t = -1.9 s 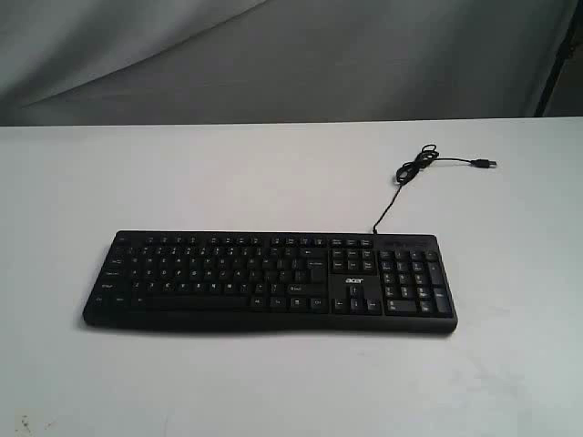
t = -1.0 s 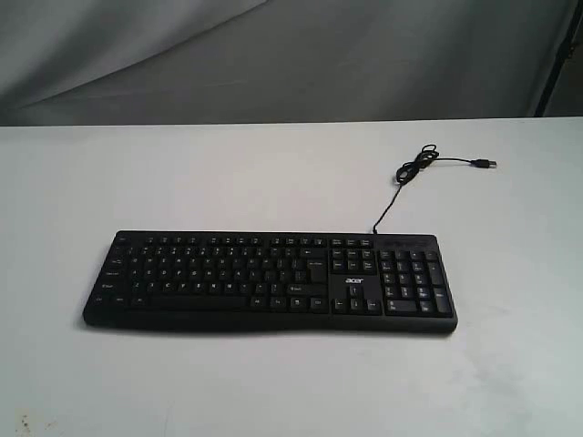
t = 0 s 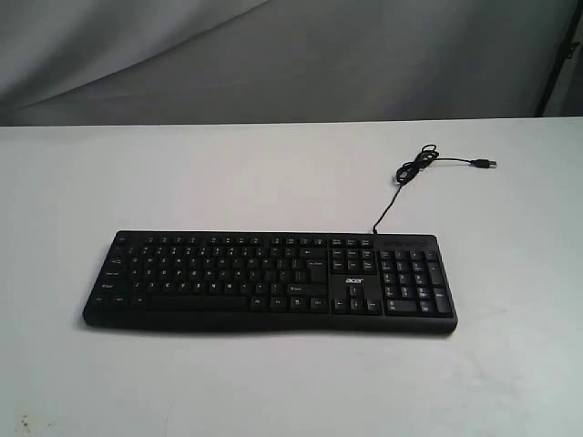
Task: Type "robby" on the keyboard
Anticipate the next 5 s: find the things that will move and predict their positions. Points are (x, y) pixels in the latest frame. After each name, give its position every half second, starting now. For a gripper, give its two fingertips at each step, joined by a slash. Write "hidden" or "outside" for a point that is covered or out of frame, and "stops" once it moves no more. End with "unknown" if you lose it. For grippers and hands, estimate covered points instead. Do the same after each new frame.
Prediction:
robot's right gripper: outside outside outside (221, 96)/(221, 96) (160, 262)/(160, 262) (162, 270)/(162, 270) (158, 258)/(158, 258) (169, 252)/(169, 252) (170, 257)/(170, 257) (171, 255)/(171, 255) (188, 253)/(188, 253)

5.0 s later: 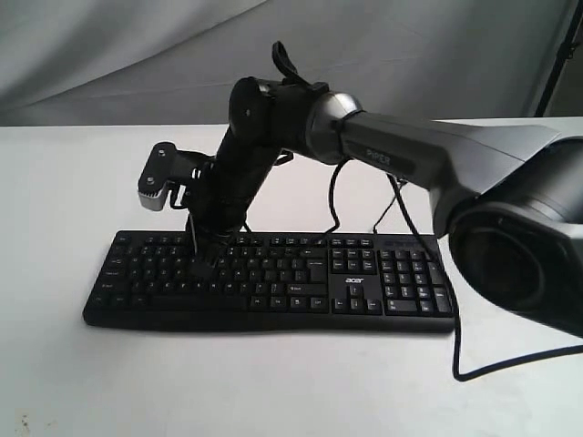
robot's right gripper: (188, 253)/(188, 253) (238, 243)/(238, 243) (238, 243)/(238, 243) (242, 249)/(242, 249) (245, 253)/(245, 253) (245, 252)/(245, 252) (245, 252)/(245, 252) (243, 248)/(243, 248) (202, 256)/(202, 256) (182, 279)/(182, 279) (186, 276)/(186, 276)

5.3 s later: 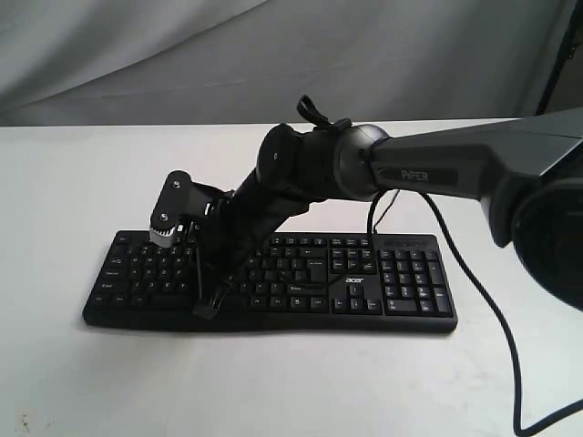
robot's right gripper: (188, 279)/(188, 279) (190, 282)/(190, 282) (187, 269)/(187, 269) (188, 273)/(188, 273) (190, 277)/(190, 277) (190, 281)/(190, 281) (187, 253)/(187, 253) (196, 240)/(196, 240) (198, 252)/(198, 252) stops

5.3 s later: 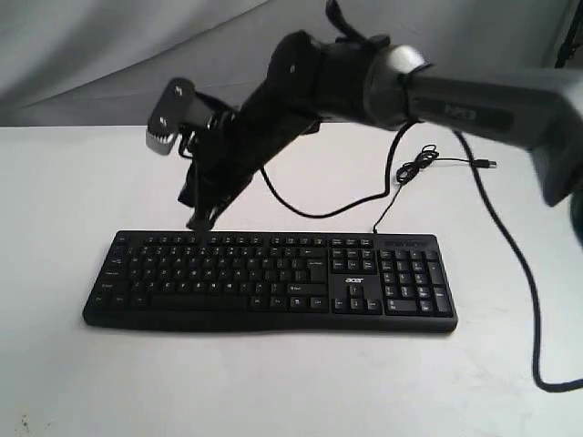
robot's right gripper: (183, 195)/(183, 195) (164, 33)/(164, 33) outside outside outside outside outside outside outside outside outside

